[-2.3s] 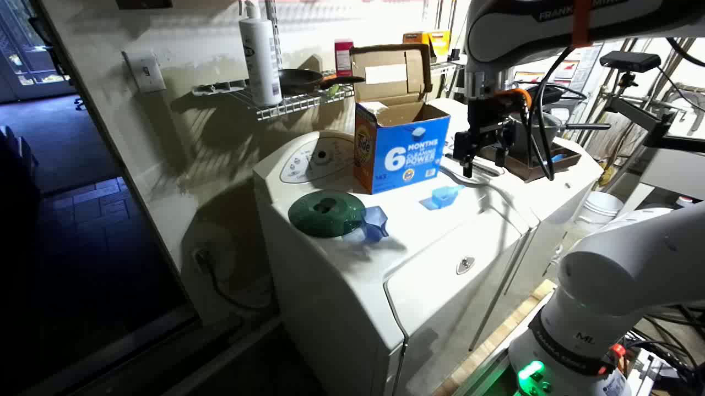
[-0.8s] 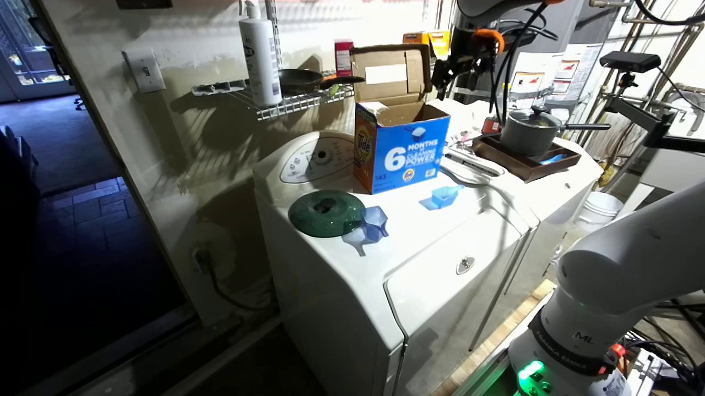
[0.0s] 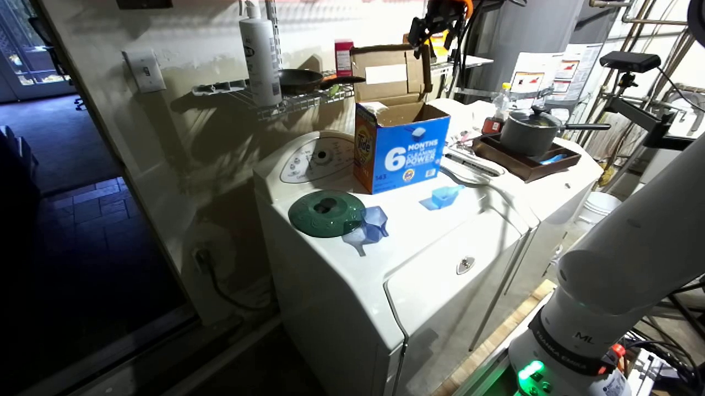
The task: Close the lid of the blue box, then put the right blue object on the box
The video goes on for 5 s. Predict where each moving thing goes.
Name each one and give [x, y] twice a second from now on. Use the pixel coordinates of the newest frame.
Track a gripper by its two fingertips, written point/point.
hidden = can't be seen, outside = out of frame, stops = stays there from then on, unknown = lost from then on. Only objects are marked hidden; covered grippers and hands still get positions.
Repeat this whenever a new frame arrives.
gripper: [445, 48]/[417, 57] [447, 44]/[420, 52] [444, 34]/[419, 39] [436, 31]/[412, 34] [432, 31]/[409, 32] [430, 31]/[407, 32] [426, 33]/[403, 34] [422, 35]/[401, 35] [418, 39]/[398, 41] stops

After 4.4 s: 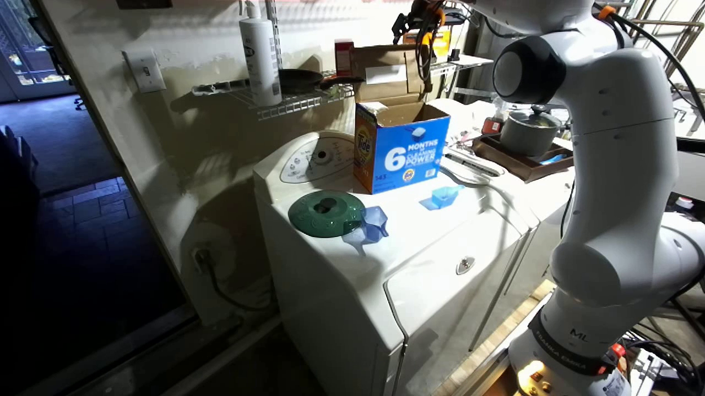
detergent box lid: [391, 73] [395, 77] [399, 80] [403, 85] [405, 95] [405, 100] stops
gripper: [415, 42]/[395, 44] [418, 43]/[398, 45] [426, 47]/[405, 47] [428, 67]/[407, 66] [429, 84]/[406, 82] [431, 96]/[408, 94] [427, 104]/[405, 106] [424, 102]/[402, 105] [426, 91]/[404, 94] [442, 86]/[418, 89] [445, 88]/[421, 91]

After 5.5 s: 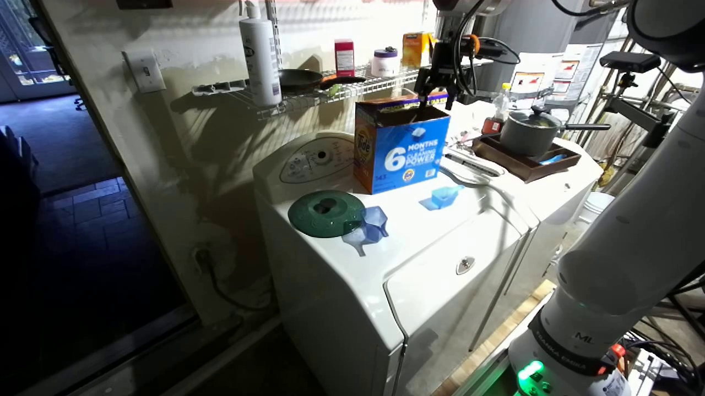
gripper: [447, 110]/[423, 110] [453, 145]/[429, 148] [456, 165]/[434, 170] [457, 168]/[434, 173] [458, 178]/[436, 183] [455, 178]/[433, 184] [448, 181]/[426, 187] [443, 185]/[421, 190] [439, 187]/[416, 189] [440, 192]/[417, 191] [439, 195]/[423, 194]

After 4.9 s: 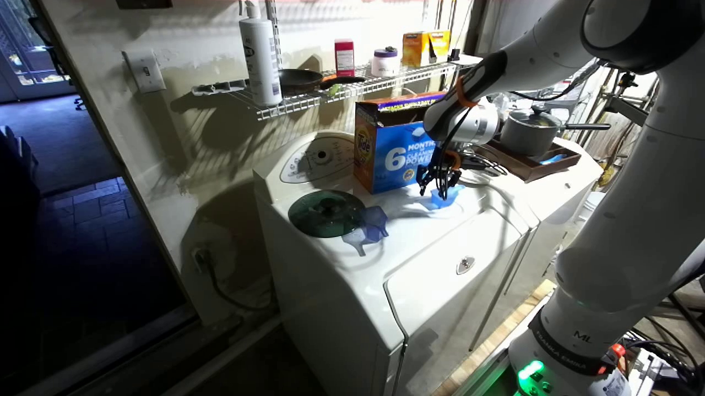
light blue plastic scoop: [445, 196] [445, 196] [445, 196] [444, 193] [444, 189] [452, 176] [461, 156] [461, 128] [452, 103] [439, 89] [425, 82]
gripper: [439, 195]/[421, 194] [439, 195]/[423, 193] [443, 192]/[426, 191] [438, 192]/[434, 191] [440, 187]/[439, 187] [446, 174]/[445, 174] [453, 156]/[451, 156] [453, 129]/[452, 130] [444, 101]/[443, 102] [427, 86]/[426, 86] [417, 78]/[416, 78]

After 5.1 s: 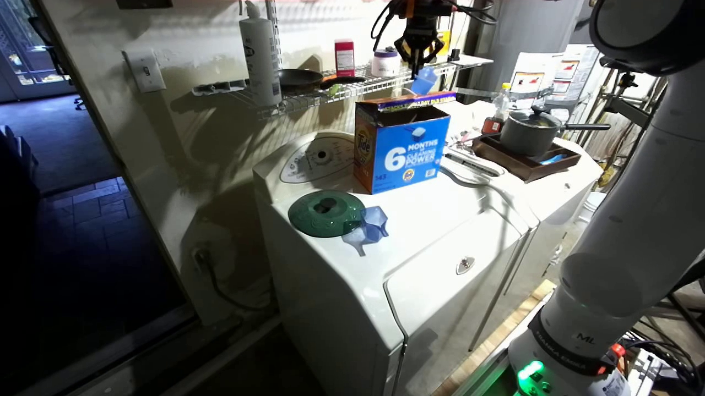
light blue plastic scoop: [423, 81] [420, 84] [419, 89] [419, 95] [419, 97] [419, 93] stops
gripper: [416, 78]/[414, 78] [412, 79]/[411, 79] [412, 85]/[411, 85] [410, 92]/[409, 91] [410, 93]/[409, 93] [414, 96]/[407, 95] [421, 96]/[399, 94] [419, 93]/[393, 91] [421, 91]/[394, 90] [425, 86]/[398, 88] [428, 82]/[400, 85]

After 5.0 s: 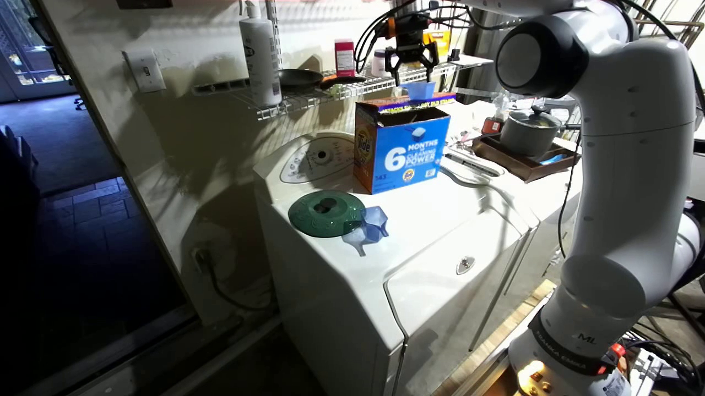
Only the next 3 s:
gripper: [428, 82]/[400, 85] [425, 73]/[396, 79] [417, 56]/[388, 66] [405, 55]/[376, 61] [421, 58]/[390, 59] [443, 63]/[410, 62] [454, 69]/[421, 70]

